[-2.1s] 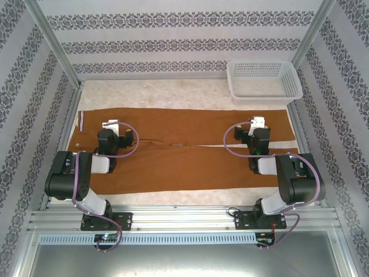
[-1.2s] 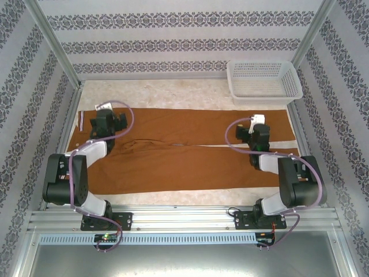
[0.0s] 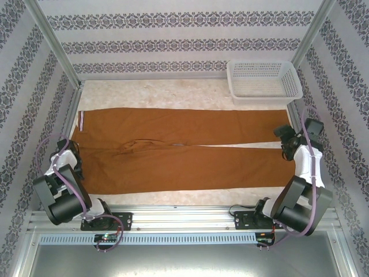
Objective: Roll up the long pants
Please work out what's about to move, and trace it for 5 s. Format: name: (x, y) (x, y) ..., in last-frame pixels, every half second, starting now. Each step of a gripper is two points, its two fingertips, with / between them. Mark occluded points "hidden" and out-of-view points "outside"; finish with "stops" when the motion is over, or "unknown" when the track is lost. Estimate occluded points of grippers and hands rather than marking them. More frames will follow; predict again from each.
brown long pants: (178, 150) (178, 150) (178, 150) (178, 148) (179, 142) (184, 129) (187, 120) (185, 117) stops
robot's left gripper: (70, 197)/(71, 177) (71, 190)/(71, 173) (71, 186)/(71, 172) (71, 175)/(71, 175) (71, 172)/(71, 171) (68, 143)/(68, 142) (79, 110)/(80, 109) (78, 109)/(83, 92) (96, 102)/(97, 102) (71, 79)/(78, 66) (115, 101)/(115, 101)
robot's right gripper: (277, 133)/(285, 149) (285, 158)/(289, 175) (276, 178)/(279, 195) (278, 191)/(278, 191) (287, 166)/(287, 166) (286, 138)/(286, 138) (285, 113)/(285, 113) (282, 101)/(290, 112) (279, 104)/(279, 105) (268, 117)/(276, 125) (270, 126)/(271, 126)

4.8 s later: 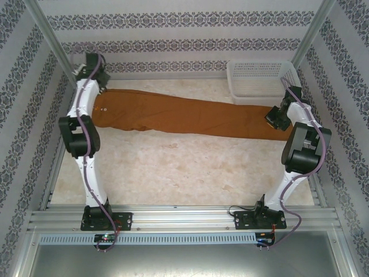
brown long pants: (184, 115) (183, 115) (177, 124) (174, 128) (173, 130) (173, 131) (173, 132) (173, 133) (174, 133) (180, 135) (181, 134)
robot's left gripper: (99, 84)/(99, 84) (109, 105)/(109, 105) (98, 120)/(98, 120) (90, 114)/(90, 114) (111, 132)/(111, 132) (104, 132)/(104, 132) (99, 134)/(109, 123) (96, 126)/(108, 111) (96, 125)/(108, 110) (97, 122)/(109, 107) (95, 116)/(107, 100)
robot's right gripper: (270, 124)/(271, 124) (270, 133)/(270, 133) (271, 135)/(271, 136) (275, 138)/(276, 139) (268, 129)/(268, 129) (269, 135)/(269, 136) (272, 131)/(284, 139) (288, 137)/(299, 146) (285, 139)/(294, 145) (291, 142)/(291, 142) (311, 114)/(312, 114)

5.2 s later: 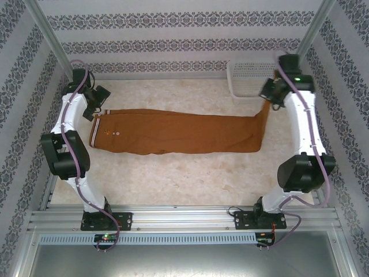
brown long pants: (179, 132) (164, 131) (149, 130) (149, 132) (150, 132) (150, 133) (149, 135) (149, 133) (165, 122) (167, 122) (168, 124)
robot's left gripper: (94, 114)/(105, 98) (92, 112)/(104, 95) (91, 108)/(102, 91) (90, 109)/(102, 91) (96, 105)/(102, 96) (144, 126)/(144, 126) (160, 145)/(160, 145) (157, 145)/(158, 145) (165, 127)/(165, 127) (152, 118)/(162, 114) (165, 95)/(165, 95)
robot's right gripper: (269, 96)/(270, 97) (167, 80)/(168, 81) (125, 93)/(126, 94) (117, 98)/(124, 107) (134, 109)/(138, 112) (183, 112)/(183, 112) (185, 131)/(186, 131) (186, 138)/(187, 138) (172, 154)/(172, 154) (170, 151)/(171, 151) (179, 100)/(179, 100)

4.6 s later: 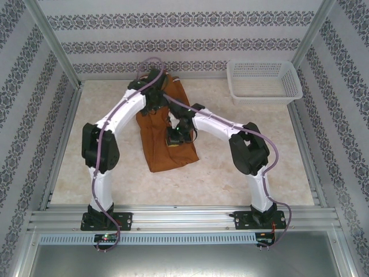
robot's left gripper: (148, 111)/(163, 104) (163, 97)/(163, 97) (139, 96)/(139, 96) (146, 93)/(146, 93) (149, 90)/(151, 88) (133, 76)/(148, 64) (141, 130)/(159, 121) (136, 147)/(153, 135) (132, 148)/(149, 136) (130, 149)/(146, 137) (129, 150)/(146, 136)
robot's right gripper: (170, 145)/(171, 145) (178, 102)/(179, 102) (179, 146)/(179, 146) (180, 155)/(180, 155) (173, 158)/(174, 158) (183, 126)/(202, 118) (186, 148)/(200, 133) (190, 181)/(198, 160) (186, 179)/(190, 159) (192, 162)/(192, 158) (183, 152)/(183, 152)

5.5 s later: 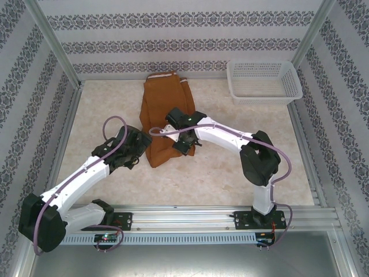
brown long pants: (169, 118) (168, 115) (168, 115) (168, 115) (168, 115) (168, 114) (167, 112) stops
robot's left gripper: (135, 157)/(148, 141) (152, 159)/(164, 142) (152, 162)/(162, 143) (147, 170)/(153, 151) (150, 162)/(152, 142) (156, 157)/(156, 148) (153, 143)/(153, 142) (153, 141)/(153, 140) (150, 141)/(153, 123) (160, 133)/(162, 127) (157, 120)/(157, 120)
robot's right gripper: (182, 148)/(182, 148) (179, 141)/(180, 140) (181, 138)/(181, 138) (180, 138)/(180, 138) (180, 138)/(180, 138) (181, 138)/(181, 138) (181, 140)/(190, 131) (186, 128)/(186, 128) (179, 137)/(180, 137) stops

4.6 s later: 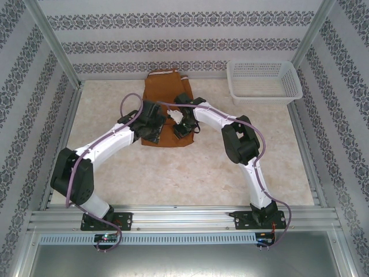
brown long pants: (167, 110) (167, 110) (168, 109) (168, 109) (169, 108) (169, 105) (169, 104) (168, 105) (170, 105) (171, 104) (171, 102)
robot's left gripper: (159, 136)/(164, 122) (161, 125)/(161, 125) (155, 134)/(155, 134) (147, 135)/(150, 131) (146, 134)/(149, 130) (142, 136)/(149, 125) (139, 131)/(148, 113) (144, 128)/(148, 119) (147, 126)/(148, 124) (148, 124)/(149, 122) (149, 123)/(150, 121)
robot's right gripper: (179, 136)/(180, 136) (179, 136)/(180, 136) (181, 136)/(181, 136) (175, 141)/(185, 132) (179, 148)/(185, 132) (180, 130)/(181, 129) (174, 126)/(175, 125) (171, 134)/(172, 133) (173, 147)/(181, 133) (172, 148)/(175, 133) (176, 121)/(176, 120)

